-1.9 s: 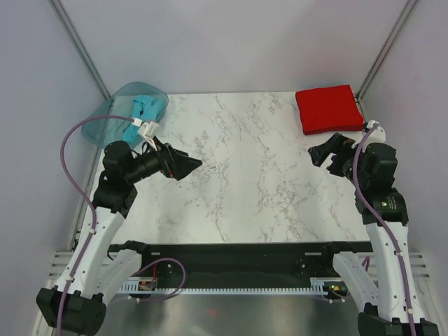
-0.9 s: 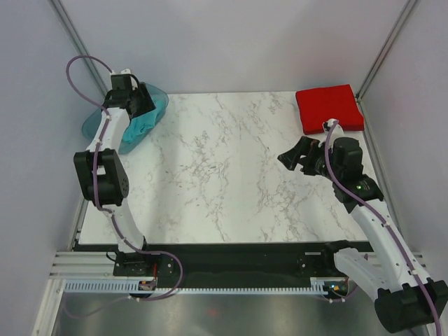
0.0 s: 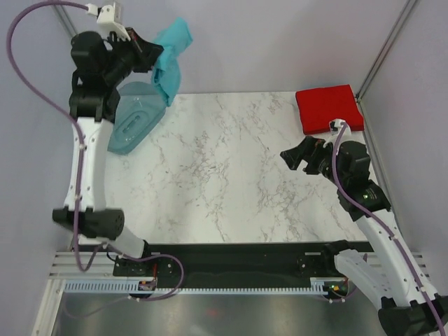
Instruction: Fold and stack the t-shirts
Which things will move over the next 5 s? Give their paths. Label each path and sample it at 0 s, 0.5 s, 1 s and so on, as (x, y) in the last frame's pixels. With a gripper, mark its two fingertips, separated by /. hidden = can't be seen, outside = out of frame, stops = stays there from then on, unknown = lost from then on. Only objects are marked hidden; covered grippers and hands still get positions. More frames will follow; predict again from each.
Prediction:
turquoise t-shirt: (169, 60) (235, 189) (249, 216) (246, 138) (236, 178) (232, 206) (234, 208) (234, 209) (236, 205) (253, 180) (259, 192)
robot's left gripper: (162, 47)/(162, 47) (202, 191)/(209, 190) (212, 203)/(222, 203) (222, 144)/(222, 144) (202, 191)/(202, 191) (207, 189)/(207, 189) (230, 197)/(239, 196) (214, 205)/(225, 204) (222, 207)/(222, 207) (205, 135)/(205, 135) (215, 194)/(228, 194)
robot's right gripper: (282, 153)/(301, 155) (283, 176)/(299, 180) (265, 204)/(270, 205) (265, 136)/(265, 136) (280, 185)/(281, 185) (266, 180)/(275, 181) (256, 186)/(266, 185) (237, 204)/(246, 202) (243, 203)/(243, 203) (267, 144)/(267, 144) (291, 203)/(291, 203)

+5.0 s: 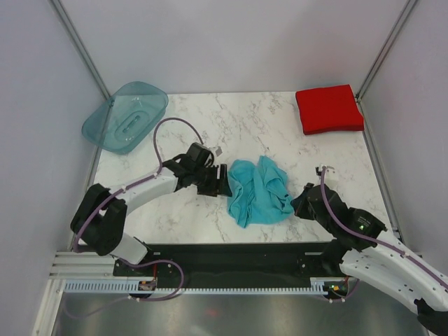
turquoise t-shirt: (259, 192) (259, 192) (242, 193) (245, 194) (249, 194) (249, 194) (249, 194) (251, 193) (255, 197) (256, 197) (258, 183)
robot's left gripper: (217, 194)/(231, 194) (231, 189)/(231, 189) (188, 196)/(198, 194) (214, 189)/(223, 189) (204, 203)/(213, 202) (210, 199)/(219, 198) (213, 197)/(222, 196) (214, 201)/(224, 201) (224, 207)/(233, 209) (227, 200)/(227, 200) (219, 177)/(219, 177)
robot's right gripper: (291, 203)/(291, 203) (294, 205)/(294, 205) (294, 209)/(295, 209) (260, 185)/(268, 186) (282, 169)/(284, 169) (263, 162)/(267, 162) (246, 172)/(247, 172) (262, 168)/(262, 168) (273, 182)/(273, 182) (270, 185)/(272, 185) (277, 163)/(277, 163)

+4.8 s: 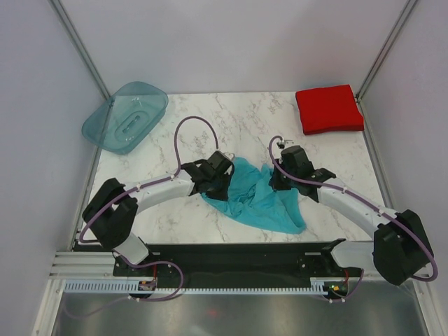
turquoise t-shirt: (256, 197) (261, 168) (255, 166) (248, 174) (246, 174) (246, 174) (250, 172) (260, 140) (253, 132) (242, 148) (237, 187)
robot's left gripper: (227, 198)/(227, 198) (186, 116)/(186, 116) (177, 167)/(182, 165) (185, 160)/(197, 156) (190, 147)/(198, 146) (192, 143)/(197, 143) (198, 146)/(198, 146) (181, 99)/(181, 99) (166, 141)/(166, 141) (114, 96)/(114, 96) (108, 108)/(108, 108)
robot's right gripper: (270, 183)/(270, 183) (299, 122)/(299, 122) (299, 186)/(299, 186) (303, 178)/(303, 178) (295, 174)/(295, 174) (294, 173)/(294, 173) (292, 172)/(292, 172) (320, 88)/(320, 88) (338, 135)/(338, 135) (369, 101)/(369, 101) (370, 105)/(370, 105)

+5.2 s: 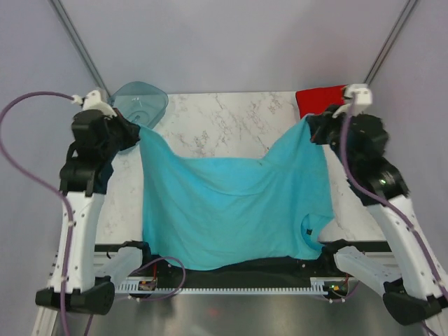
turquoise t-shirt: (234, 203) (231, 212) (228, 219) (228, 214) (228, 213) (227, 216) (227, 217) (227, 217) (230, 188) (241, 162) (255, 175)
robot's left gripper: (138, 126)/(138, 126) (155, 169)/(155, 169) (149, 169)/(149, 169) (154, 164)/(154, 164) (152, 154)/(152, 154) (153, 161)/(153, 161) (154, 162)/(154, 162) (154, 162)/(154, 162) (153, 150)/(153, 150) (105, 80)/(105, 80) (59, 101)/(59, 101)
robot's right gripper: (309, 117)/(309, 117) (280, 167)/(289, 167) (287, 170)/(295, 171) (292, 182)/(292, 182) (301, 172)/(301, 172) (304, 195)/(313, 200) (303, 179)/(310, 182) (300, 175)/(307, 177) (304, 156)/(304, 156) (382, 49)/(382, 49) outside

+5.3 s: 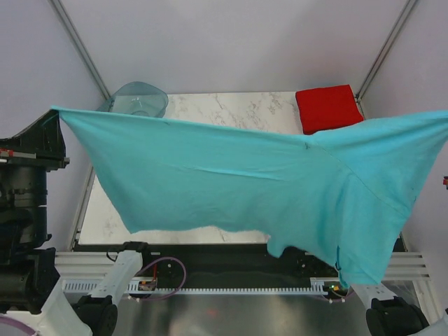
turquoise t-shirt: (262, 182) (226, 180) (221, 183) (218, 174) (217, 145) (217, 115) (217, 100) (216, 143) (213, 184) (208, 198) (203, 192)
robot's left gripper: (54, 105)/(54, 105) (130, 107)/(130, 107) (148, 130)/(148, 130) (141, 121)/(141, 121) (138, 121)/(138, 121) (124, 96)/(124, 96) (68, 71)/(68, 71) (33, 90)/(33, 90) (99, 97)/(99, 97) (131, 133)/(131, 133) (122, 127)/(122, 127)
robot's right gripper: outside (315, 95)/(315, 95) (274, 108)/(274, 108) (253, 93)/(253, 93) (261, 98)/(261, 98) (280, 67)/(280, 67) (339, 37)/(339, 37) (389, 97)/(389, 97) (303, 88)/(303, 88) (254, 120)/(255, 119) (255, 110)/(263, 108)

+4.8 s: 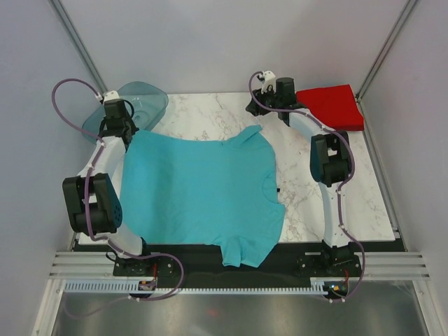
turquoise t-shirt: (203, 192) (203, 192) (203, 192) (203, 192) (203, 192) (203, 186) (201, 149) (205, 119) (218, 145) (220, 150) (220, 150)
robot's left gripper: (127, 128)/(127, 128) (120, 128)/(120, 128) (121, 128)/(121, 128) (122, 128)/(122, 128) (122, 128)/(122, 128) (122, 129)/(122, 129) (121, 121)/(121, 121) (97, 94)/(97, 94) (142, 159)/(142, 159) (146, 162)/(146, 162) (146, 162)/(146, 162)
robot's right gripper: (247, 109)/(254, 106) (261, 114)/(267, 112) (256, 124)/(260, 123) (256, 126)/(260, 125) (259, 125)/(264, 125) (258, 126)/(261, 126) (261, 111)/(261, 111) (290, 57)/(290, 57) (288, 160)/(288, 160) (287, 184)/(287, 184) (279, 177)/(285, 177)

